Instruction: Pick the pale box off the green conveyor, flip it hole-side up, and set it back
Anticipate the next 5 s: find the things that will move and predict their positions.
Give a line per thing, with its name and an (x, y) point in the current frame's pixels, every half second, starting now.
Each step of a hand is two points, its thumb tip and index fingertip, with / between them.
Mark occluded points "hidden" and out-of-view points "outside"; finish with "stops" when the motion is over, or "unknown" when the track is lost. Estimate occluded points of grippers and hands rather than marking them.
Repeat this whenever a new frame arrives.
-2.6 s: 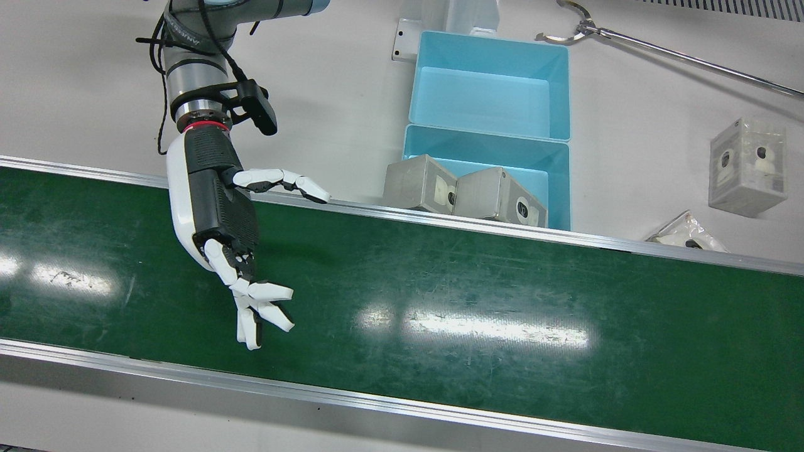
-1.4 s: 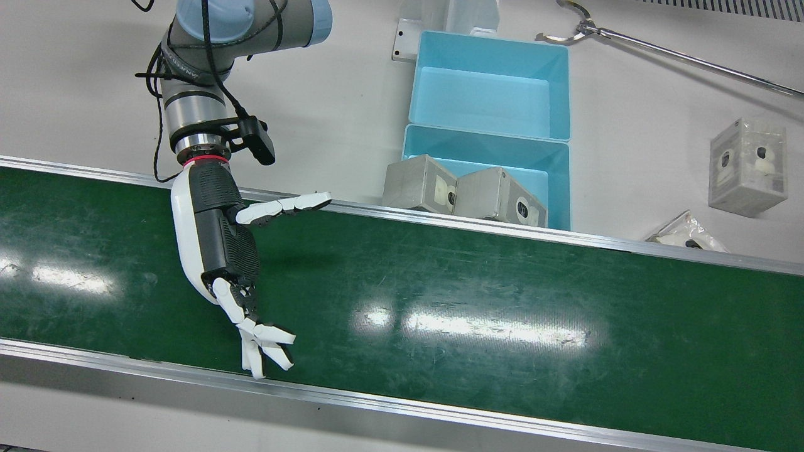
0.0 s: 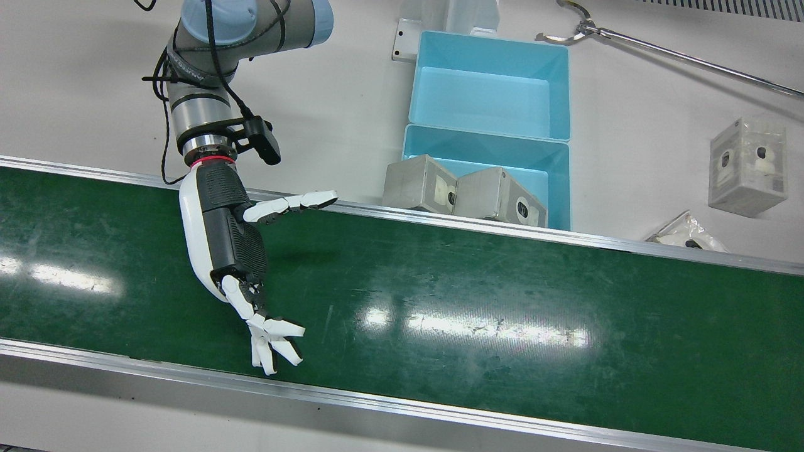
pale plastic-wrapped box: hidden hidden hidden (799, 363) (788, 357) (777, 351) (766, 346) (754, 341) (726, 334) (696, 329) (666, 324)

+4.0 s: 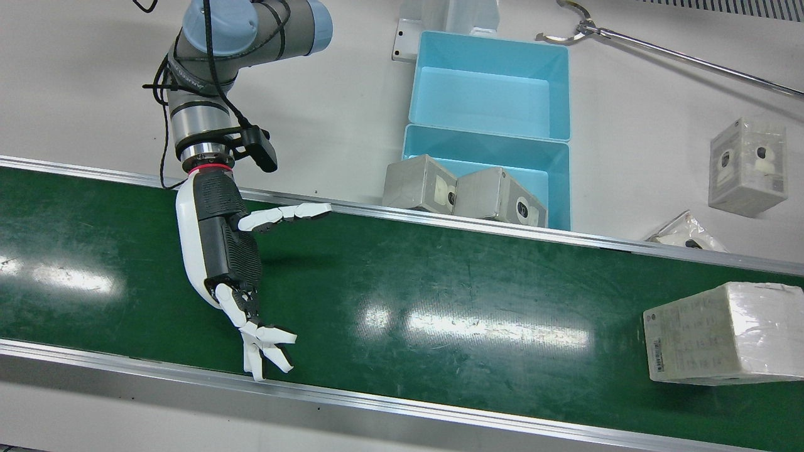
pale plastic-wrapped box: (727, 334) (697, 329) (668, 325) (638, 320) (611, 317) (582, 313) (546, 308) (511, 303) (475, 298) (442, 293) (407, 288)

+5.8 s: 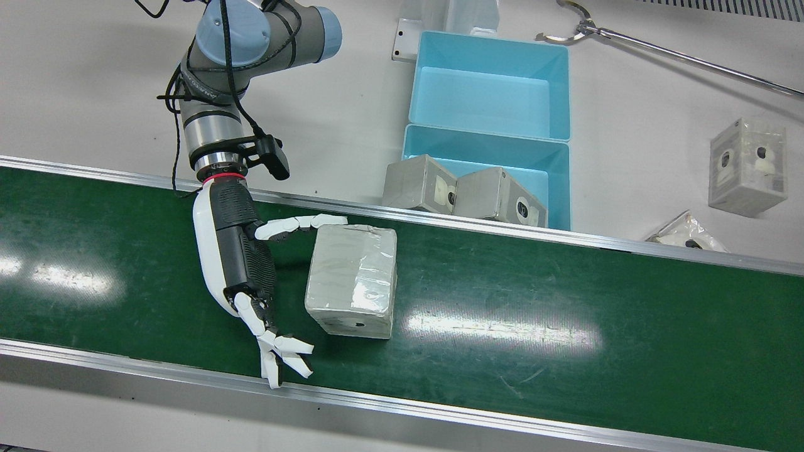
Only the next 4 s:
pale plastic-wrapped box: (352, 280) (353, 271) (354, 263) (426, 215) (514, 159) (573, 121) (594, 106) (632, 162) (692, 308)
five-fingered robot hand: (347, 220)/(313, 349) (347, 220)/(324, 325) (347, 220)/(335, 301) (410, 182)/(419, 251) (487, 137)/(521, 196) (539, 104)/(587, 156) (557, 88)/(605, 136) (562, 71)/(608, 136) (552, 54)/(589, 163)

